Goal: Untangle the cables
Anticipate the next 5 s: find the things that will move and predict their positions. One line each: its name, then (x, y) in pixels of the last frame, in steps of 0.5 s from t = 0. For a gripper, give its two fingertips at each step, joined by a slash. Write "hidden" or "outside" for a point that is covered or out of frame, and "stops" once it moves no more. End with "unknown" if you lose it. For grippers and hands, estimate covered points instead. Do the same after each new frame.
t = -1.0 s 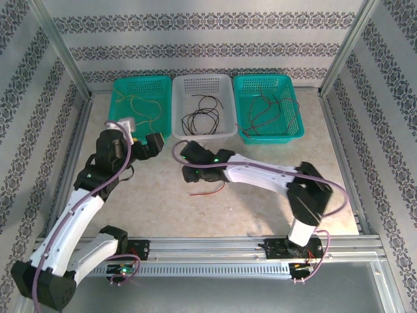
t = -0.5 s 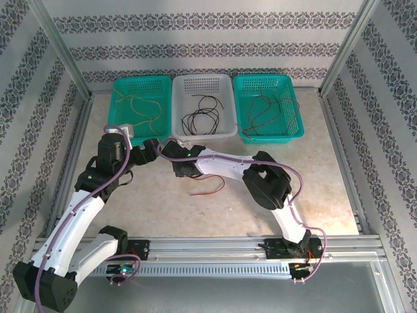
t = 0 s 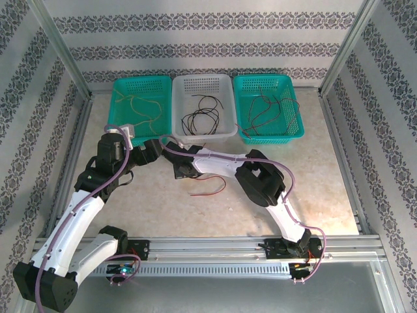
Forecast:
red cable: (205, 175) (206, 160) (211, 146) (219, 138) (219, 138) (219, 140) (234, 119) (260, 100) (266, 110) (262, 115) (262, 115)
robot's left gripper: (138, 149)/(158, 144) (152, 145)/(168, 142) (176, 137)/(183, 138) (207, 145)/(212, 152) (218, 139)/(221, 145) (219, 143)/(219, 143) (223, 147)/(225, 150) (210, 143)/(217, 149) (180, 134)/(193, 138) (156, 132)/(177, 131) (113, 145)/(138, 140)
robot's right gripper: (187, 171)/(187, 171) (195, 170)/(195, 170) (205, 141)/(205, 141) (219, 127)/(219, 127) (215, 126)/(215, 126) (223, 124)/(223, 124) (226, 119)/(226, 119) (263, 64)/(263, 64) (270, 76)/(273, 77) (270, 84)/(284, 87) (277, 142)/(301, 149)

